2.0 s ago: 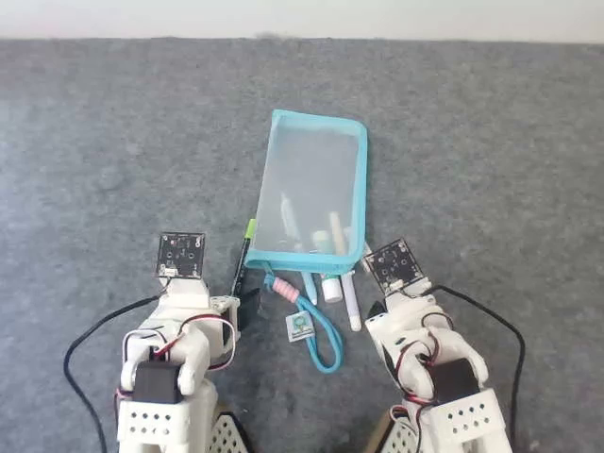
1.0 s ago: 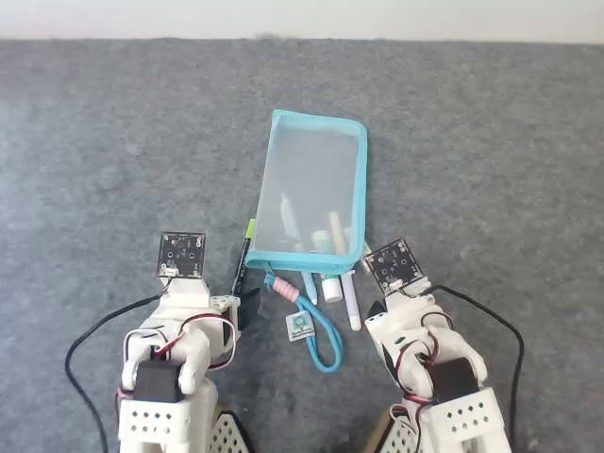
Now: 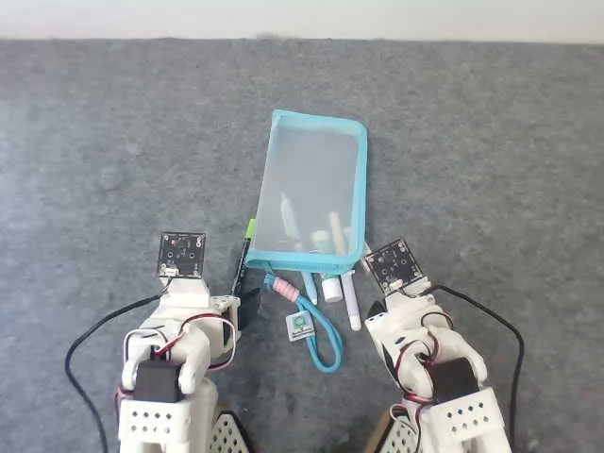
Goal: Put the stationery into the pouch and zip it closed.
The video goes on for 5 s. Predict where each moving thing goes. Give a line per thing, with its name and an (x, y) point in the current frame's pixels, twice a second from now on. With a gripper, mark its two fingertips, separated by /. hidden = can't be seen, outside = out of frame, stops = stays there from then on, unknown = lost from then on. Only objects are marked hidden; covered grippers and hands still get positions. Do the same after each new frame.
blue mesh zipper pouch: (310, 192) (310, 192) (310, 192) (310, 192) (310, 192) (310, 192) (310, 192) (310, 192) (310, 192) (311, 192) (323, 191)
left gripper: (195, 278)/(260, 289) (195, 278)/(260, 289) (195, 278)/(260, 289) (196, 278)/(260, 289) (197, 278)/(261, 289) (181, 283)/(243, 287) (153, 290)/(212, 285) (126, 297)/(180, 282) (115, 300)/(168, 281) stops
right gripper: (374, 308)/(380, 301) (378, 302)/(385, 296) (382, 297)/(389, 290) (373, 294)/(382, 285) (311, 300)/(326, 281) (285, 301)/(302, 280) (283, 299)/(298, 281) (282, 297)/(295, 283) (282, 291)/(293, 280) (285, 282)/(293, 274) (294, 265)/(301, 258)

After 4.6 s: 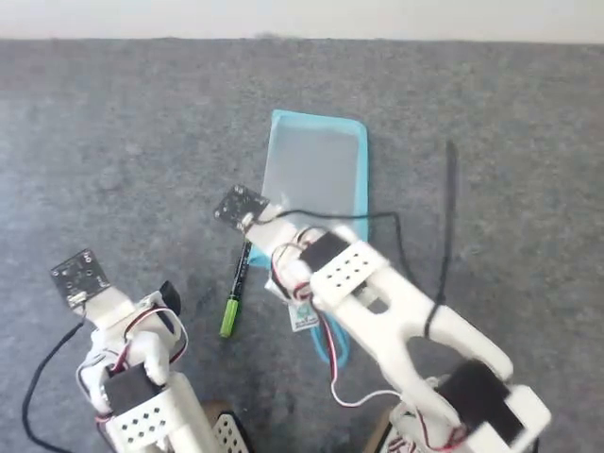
blue mesh zipper pouch: (311, 193) (326, 190) (335, 189) (337, 190) (339, 191) (339, 191) (339, 192) (336, 193) (331, 191) (325, 187) (319, 184)
left gripper: (115, 300)/(168, 281) (115, 300)/(168, 281) (120, 291)/(173, 273) (133, 267)/(187, 251) (146, 243)/(201, 230) (211, 215)/(275, 238) (232, 217)/(295, 248) (240, 218)/(297, 248) (246, 221)/(288, 243) (252, 224)/(276, 236) (255, 226)/(265, 231)
right gripper: (285, 280)/(293, 273) (296, 261)/(303, 254) (303, 249)/(310, 243) (305, 247)/(313, 240) (308, 244)/(315, 238) (309, 243)/(316, 236) (310, 243)/(317, 236) (307, 248)/(315, 241) (308, 255)/(316, 248) (310, 262)/(318, 256) (313, 272)/(321, 266)

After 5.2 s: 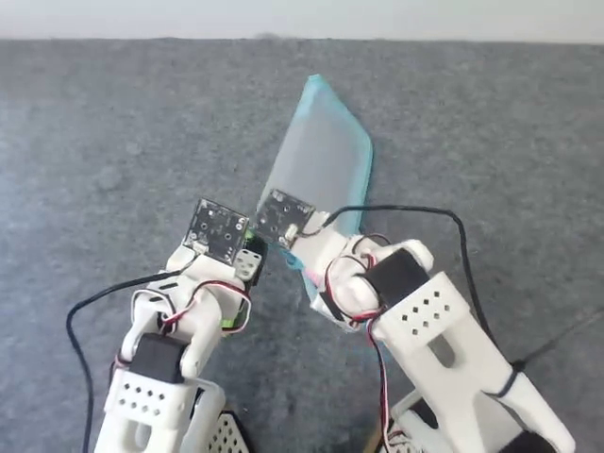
blue mesh zipper pouch: (316, 183) (311, 185) (308, 183) (318, 187) (328, 189) (311, 195) (299, 198) (298, 196) (298, 193) stops
left gripper: (253, 226)/(261, 231) (242, 221)/(249, 224) (232, 218)/(240, 220) (225, 215)/(268, 232) (233, 214)/(290, 243) (188, 214)/(250, 228) (116, 220)/(177, 215) (45, 232)/(98, 207) (40, 233)/(92, 206) (40, 233)/(92, 206) (50, 226)/(104, 202)
right gripper: (317, 281)/(325, 274) (375, 290)/(381, 283) (440, 287)/(457, 274) (376, 276)/(403, 255) (349, 270)/(381, 245) (340, 268)/(370, 244) (306, 275)/(332, 252) (259, 290)/(283, 268) (256, 294)/(278, 273) (257, 293)/(276, 275) (261, 290)/(272, 279)

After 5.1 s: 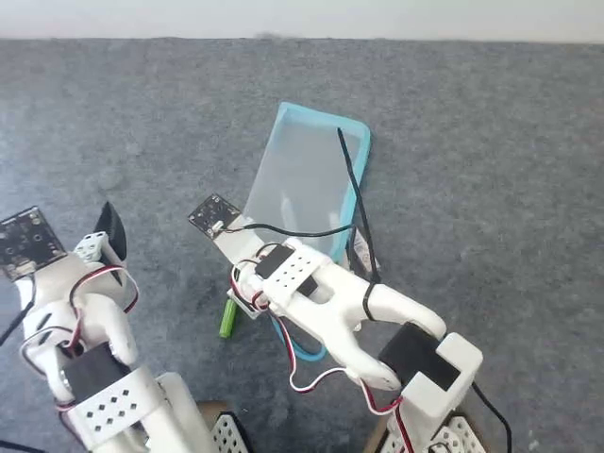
blue mesh zipper pouch: (298, 191) (303, 191) (328, 181) (343, 184) (347, 189) (345, 187) (346, 190) (346, 192) (341, 193) (332, 195) (322, 193)
left gripper: (53, 225)/(108, 201) (68, 219)/(124, 200) (127, 219)/(176, 213) (204, 214)/(262, 233) (243, 211)/(305, 244) (249, 210)/(309, 240) (250, 210)/(309, 238) (250, 210)/(309, 237) (252, 211)/(297, 234) (255, 215)/(275, 224) (247, 214)/(254, 216)
right gripper: (262, 289)/(271, 280) (267, 285)/(276, 277) (321, 256)/(328, 248) (334, 244)/(341, 237) (333, 244)/(341, 236) (333, 249)/(341, 241) (334, 252)/(342, 245) (335, 254)/(342, 246) (326, 264)/(334, 257) (360, 256)/(367, 248) (393, 244)/(399, 237)

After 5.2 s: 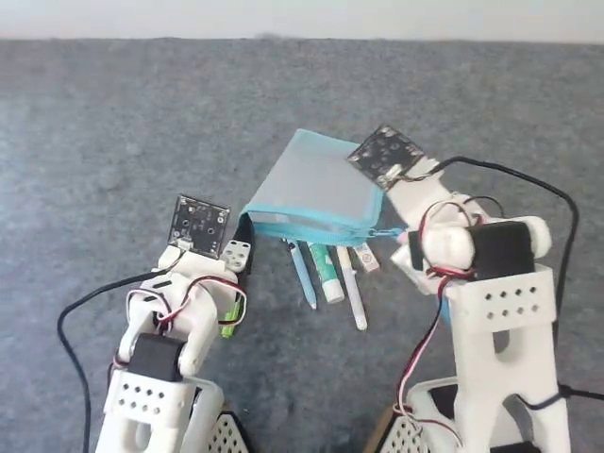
blue mesh zipper pouch: (318, 191) (308, 199) (304, 199) (301, 200) (298, 200) (297, 199) (305, 197) (330, 179) (326, 178) (329, 185) (327, 195)
left gripper: (240, 212)/(247, 213) (201, 198)/(216, 199) (138, 206)/(161, 204) (74, 213)/(106, 208) (26, 218)/(65, 210) (37, 213)/(77, 205) (55, 211)/(99, 206) (124, 215)/(181, 218) (195, 215)/(257, 230) (204, 198)/(268, 213) (203, 189)/(267, 203)
right gripper: (403, 240)/(409, 233) (333, 280)/(357, 259) (319, 294)/(341, 272) (304, 307)/(326, 285) (292, 317)/(312, 296) (292, 312)/(305, 298) (304, 296)/(313, 289) (345, 245)/(353, 237) (352, 234)/(360, 226) (359, 245)/(367, 237) (357, 254)/(364, 247)

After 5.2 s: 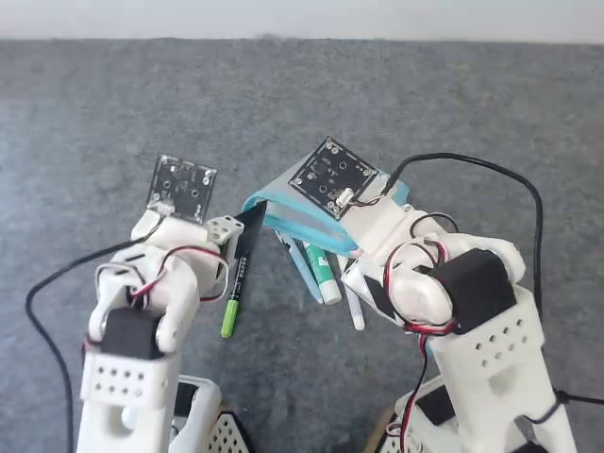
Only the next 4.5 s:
blue mesh zipper pouch: (326, 199) (325, 201) (282, 175) (254, 166) (231, 163) (213, 160) stops
left gripper: (203, 187)/(267, 201) (239, 198)/(263, 205) (214, 191)/(227, 194) (193, 191)/(205, 193) (177, 195)/(189, 195) (164, 197)/(176, 197) stops
right gripper: (355, 258)/(362, 250) (355, 258)/(362, 250) (352, 271)/(371, 252) (351, 272)/(377, 252) (352, 268)/(380, 251) (352, 265)/(383, 250) (355, 262)/(382, 249) (356, 259)/(381, 247) (357, 255)/(377, 245) (357, 255)/(375, 245)

